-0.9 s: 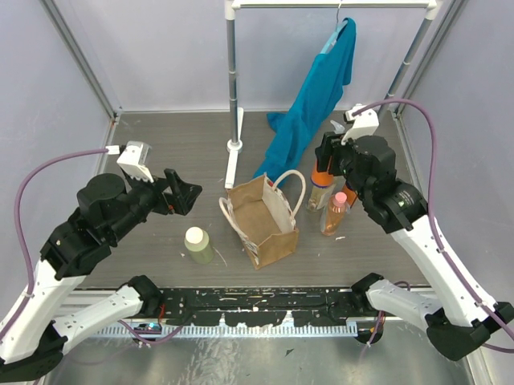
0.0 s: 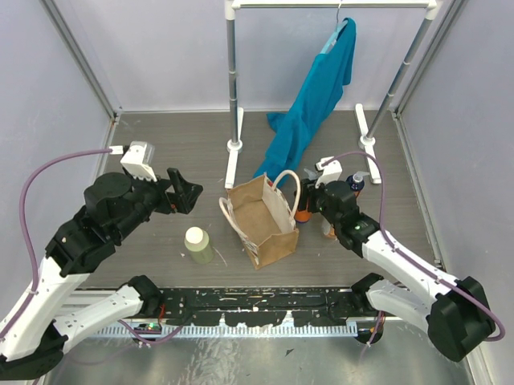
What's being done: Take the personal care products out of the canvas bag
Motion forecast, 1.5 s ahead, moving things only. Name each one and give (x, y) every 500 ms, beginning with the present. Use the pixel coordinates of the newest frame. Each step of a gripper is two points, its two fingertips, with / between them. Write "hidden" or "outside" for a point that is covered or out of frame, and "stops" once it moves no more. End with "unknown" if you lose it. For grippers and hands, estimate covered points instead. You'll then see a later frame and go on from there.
robot's right gripper: (297, 192)/(314, 188) (293, 201)/(309, 196) (289, 195)/(310, 188) (294, 175)/(321, 169)

